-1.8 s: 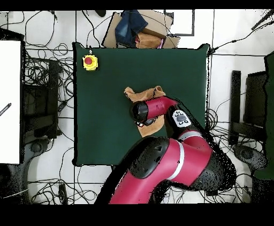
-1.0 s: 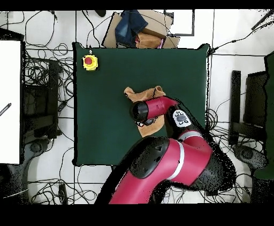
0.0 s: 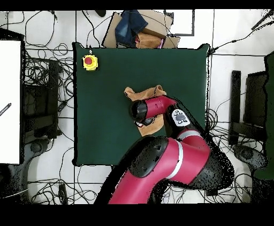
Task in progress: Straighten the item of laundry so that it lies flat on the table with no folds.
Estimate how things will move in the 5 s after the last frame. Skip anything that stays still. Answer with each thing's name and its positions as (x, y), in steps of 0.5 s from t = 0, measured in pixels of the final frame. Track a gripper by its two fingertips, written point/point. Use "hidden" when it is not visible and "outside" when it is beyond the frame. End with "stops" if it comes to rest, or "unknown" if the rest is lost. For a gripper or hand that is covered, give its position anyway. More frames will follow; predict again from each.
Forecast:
tan towel: (149, 108) (149, 108) (149, 108) (149, 108) (149, 108) (149, 108) (149, 108) (149, 108) (148, 108) (147, 106) (145, 104)
gripper: (141, 124)/(145, 118) (143, 122)/(146, 118) (145, 119)/(145, 119) (145, 119)/(145, 119) (141, 124)/(145, 118) (142, 124)/(145, 118) (141, 124)/(145, 118) (142, 123)/(145, 118) (144, 119)/(149, 114) (137, 102)/(142, 97) (131, 99)/(136, 95)

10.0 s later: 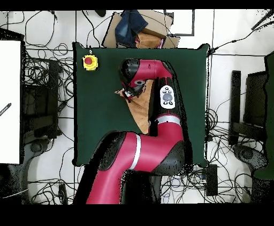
tan towel: (145, 103) (145, 103) (145, 103) (145, 103) (145, 103) (145, 103) (145, 103) (145, 105) (144, 111) (143, 120) (143, 122)
gripper: (131, 101)/(136, 97) (132, 102)/(138, 99) (137, 101)/(143, 97) (141, 95)/(147, 91) (141, 95)/(147, 91) (141, 95)/(147, 91) (142, 96)/(147, 91) (141, 97)/(146, 92) (136, 109)/(141, 104) (133, 121)/(138, 116) (133, 123)/(138, 118)

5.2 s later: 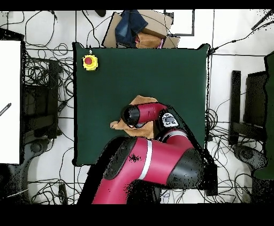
gripper: (133, 123)/(138, 118) (133, 123)/(137, 118) (132, 117)/(136, 112) (134, 109)/(139, 104) (138, 104)/(143, 99) (136, 104)/(141, 99) (132, 99)/(137, 94) (127, 97)/(132, 91) (125, 95)/(131, 90) (122, 92)/(128, 86) (113, 91)/(120, 86)

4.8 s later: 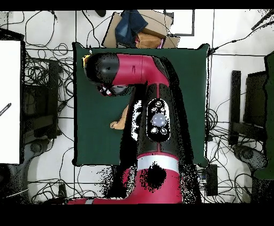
gripper: (114, 91)/(122, 86) (110, 89)/(118, 84) (115, 90)/(123, 85) (120, 86)/(128, 81) (123, 77)/(130, 72) (122, 73)/(129, 69) (120, 76)/(128, 72) (122, 76)/(129, 72) (121, 87)/(128, 83) (108, 104)/(115, 100) (103, 108)/(111, 104)

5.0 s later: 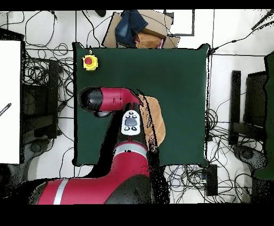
gripper: (103, 108)/(111, 104) (115, 112)/(122, 109) (119, 114)/(126, 111) (119, 117)/(127, 114) (117, 125)/(124, 121) (117, 132)/(125, 129) (117, 141)/(124, 137) (116, 146)/(123, 143) (116, 148)/(122, 145) (114, 158)/(120, 156) (113, 169)/(119, 166)

